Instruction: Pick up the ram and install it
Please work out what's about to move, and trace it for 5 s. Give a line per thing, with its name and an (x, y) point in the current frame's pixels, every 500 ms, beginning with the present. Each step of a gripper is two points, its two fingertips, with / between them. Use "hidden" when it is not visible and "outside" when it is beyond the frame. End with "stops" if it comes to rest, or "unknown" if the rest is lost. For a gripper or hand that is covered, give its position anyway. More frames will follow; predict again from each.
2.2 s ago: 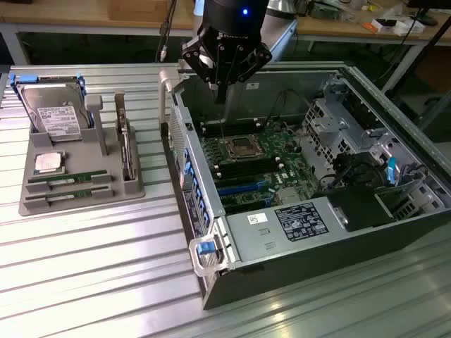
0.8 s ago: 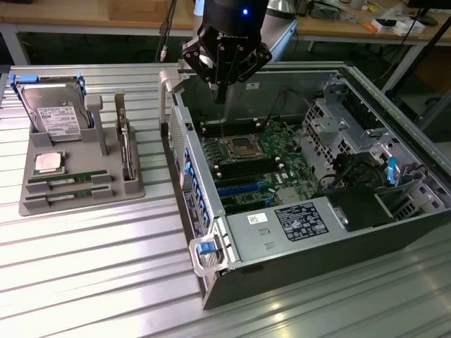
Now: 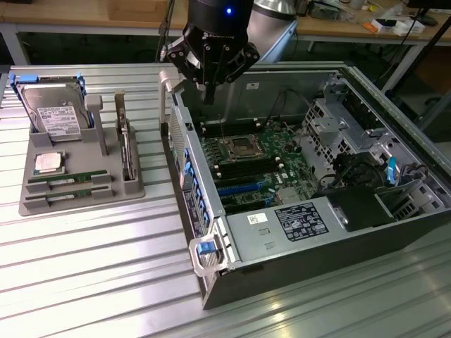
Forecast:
gripper: (208, 101)/(208, 101) (199, 101)/(198, 101) (193, 102)/(192, 102) (181, 103)/(181, 103) (171, 104)/(170, 104) (158, 104)/(158, 104) (141, 106)/(141, 106) (126, 107)/(125, 107) (112, 108)/(112, 108) (96, 109)/(95, 109) (81, 110)/(81, 110)

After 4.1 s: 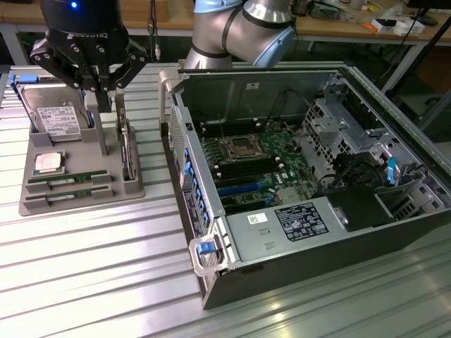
gripper: (109, 108)/(108, 108) (93, 109)/(93, 110) (78, 111)/(78, 111) (67, 111)/(66, 111) (61, 112)/(60, 112) stops

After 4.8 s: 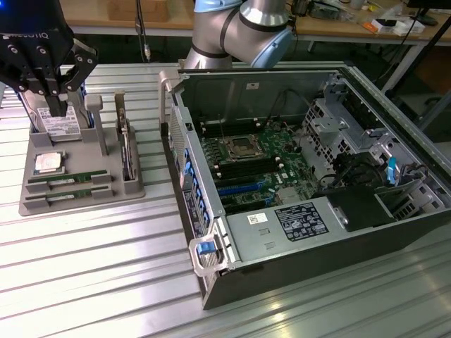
gripper: (61, 112)/(60, 112) (61, 113)/(60, 113) (63, 118)/(62, 118) (65, 125)/(65, 125) (68, 132)/(67, 132) (70, 138)/(69, 138) (72, 144)/(71, 144) (73, 149)/(73, 149) (76, 156)/(75, 156) (78, 161)/(77, 161) (78, 163)/(78, 163)

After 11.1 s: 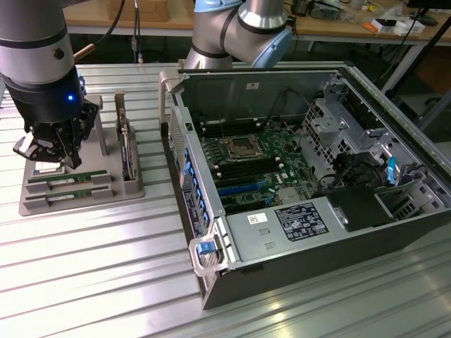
gripper: (73, 164)/(73, 165) (73, 165)/(72, 165) (72, 165)/(72, 166) (72, 166)/(72, 166) (71, 167)/(71, 167) (71, 167)/(71, 167) (71, 167)/(71, 168) (72, 162)/(70, 173) stops

